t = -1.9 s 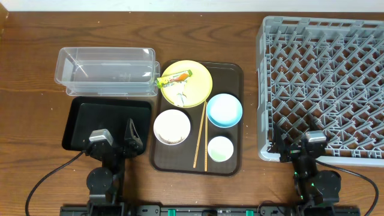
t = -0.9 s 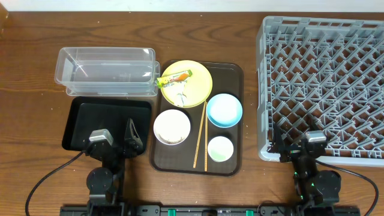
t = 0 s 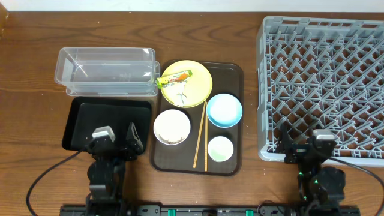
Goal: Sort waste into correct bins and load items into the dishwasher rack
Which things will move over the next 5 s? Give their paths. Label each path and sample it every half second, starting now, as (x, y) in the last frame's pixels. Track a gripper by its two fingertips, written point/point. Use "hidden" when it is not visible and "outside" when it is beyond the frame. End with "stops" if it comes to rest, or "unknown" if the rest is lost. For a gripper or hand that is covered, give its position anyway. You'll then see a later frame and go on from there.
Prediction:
crumpled white tissue: (180, 94) (180, 94) (180, 94) (180, 94) (180, 94) hidden hidden hidden hidden (106, 72) (106, 72)
robot's left gripper: (105, 130)/(132, 124) (101, 126)/(130, 118) (111, 112)/(139, 105) (143, 81)/(169, 81) (167, 89)/(188, 91) (175, 95)/(183, 96) (178, 92)/(179, 92) (125, 61)/(127, 60) (119, 66)/(139, 64) (159, 52)/(181, 62) (168, 69)/(186, 80)
robot's right gripper: (283, 124)/(316, 125) (284, 106)/(319, 108) (281, 93)/(315, 94) stops

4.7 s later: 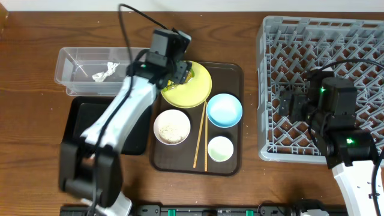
green and orange snack wrapper: (178, 79) (178, 79) (176, 84) (152, 74) (127, 64) (121, 65) (121, 68) (124, 71) (130, 73) stops
robot's left gripper: (164, 57)/(185, 67) (168, 75)/(186, 86) (175, 88)/(176, 88) (172, 69)/(172, 70) (116, 57)/(129, 58) (119, 73)/(135, 73) (122, 64)/(129, 63) (119, 62)/(123, 61) (118, 68)/(127, 68) (133, 62)/(145, 61) (177, 105)/(189, 106)

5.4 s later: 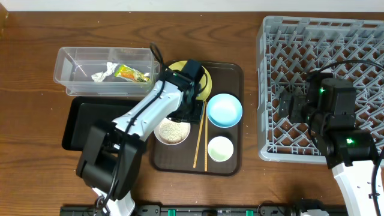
pinkish white bowl: (172, 127) (172, 127) (171, 126) (171, 125) (162, 120) (137, 113) (131, 110) (130, 108) (130, 108) (131, 111) (133, 113)
leftover rice: (172, 130) (172, 130) (171, 130) (171, 128) (161, 125) (134, 119) (126, 124) (123, 130) stops
robot's left gripper: (186, 120)/(197, 121) (183, 127)/(194, 128) (186, 127)/(192, 128) (187, 128)/(187, 128) (178, 116)/(179, 116) (143, 105)/(144, 105) (128, 111)/(128, 111) (126, 105)/(126, 105) (126, 104)/(126, 104) (125, 104)/(125, 104) (123, 103)/(123, 102)

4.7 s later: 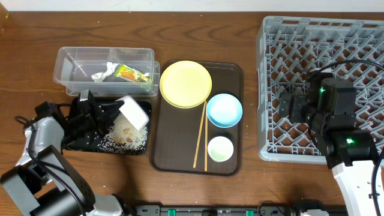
pinkish white bowl: (133, 113) (133, 113) (137, 109) (171, 119) (172, 122) (173, 125) stops
pale green cup: (220, 149) (220, 149) (220, 149) (220, 149) (220, 149) (220, 149) (220, 149) (220, 150) (221, 145) (221, 111) (217, 86)
robot's left gripper: (123, 103)/(123, 102) (123, 102)/(122, 102) (137, 101)/(137, 101) (182, 121)/(183, 121) (183, 132)/(191, 136) (182, 124)/(195, 130) (195, 136)/(208, 143) (208, 147)/(213, 150) (213, 145)/(214, 145) (203, 102)/(204, 102) (209, 91)/(209, 91)
robot's right gripper: (281, 95)/(315, 96) (281, 95)/(315, 96) (281, 93)/(315, 94) (281, 92)/(315, 93) (281, 92)/(315, 93) (280, 103)/(314, 105) (280, 112)/(313, 116) (280, 116)/(313, 121) (280, 111)/(313, 115) (272, 102)/(303, 104) (237, 116)/(254, 102)

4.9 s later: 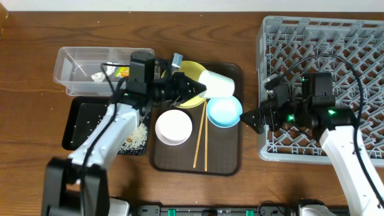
pale green cup: (216, 85) (223, 91) (223, 92) (223, 93) (224, 89) (260, 80) (319, 107) (319, 120) (313, 126) stops
robot's left gripper: (206, 88)/(206, 88) (213, 97)/(213, 96) (214, 98)/(214, 97) (214, 98)/(214, 98) (211, 98)/(213, 94) (180, 109)/(189, 106) (147, 109)/(160, 107) (146, 110)/(159, 108) (144, 112)/(160, 109) stops
robot's right gripper: (240, 117)/(259, 105) (230, 107)/(240, 88) (223, 112)/(227, 91) (224, 108)/(227, 90) (225, 100)/(231, 88) (263, 86)/(277, 83) (320, 108)/(339, 114) (314, 118)/(336, 127) (309, 107)/(340, 119) (254, 74)/(277, 68) (226, 101)/(245, 94)

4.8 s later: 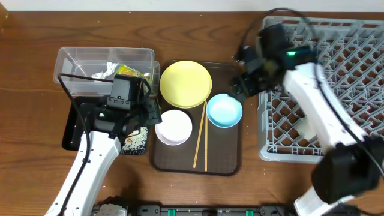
light blue bowl: (224, 110) (224, 111) (224, 112) (247, 76) (293, 32) (306, 19) (297, 29) (289, 37) (284, 43) (278, 49) (278, 49)
robot's left gripper: (144, 113)/(160, 110) (144, 113)/(160, 110) (144, 113)/(160, 110) (144, 114)/(159, 111) (144, 114)/(159, 111) (144, 114)/(160, 111) (144, 114)/(160, 111) (143, 115)/(160, 111) (141, 117)/(158, 114) (111, 134)/(129, 123) (110, 134)/(128, 122)
robot's right gripper: (228, 94)/(249, 85) (234, 107)/(242, 104) (239, 107)/(239, 107) (268, 46)/(268, 46) (319, 15)/(319, 15) (317, 28)/(317, 28) (307, 32)/(307, 32) (294, 50)/(294, 50) (266, 52)/(288, 52) (199, 94)/(214, 88) (185, 124)/(192, 120)

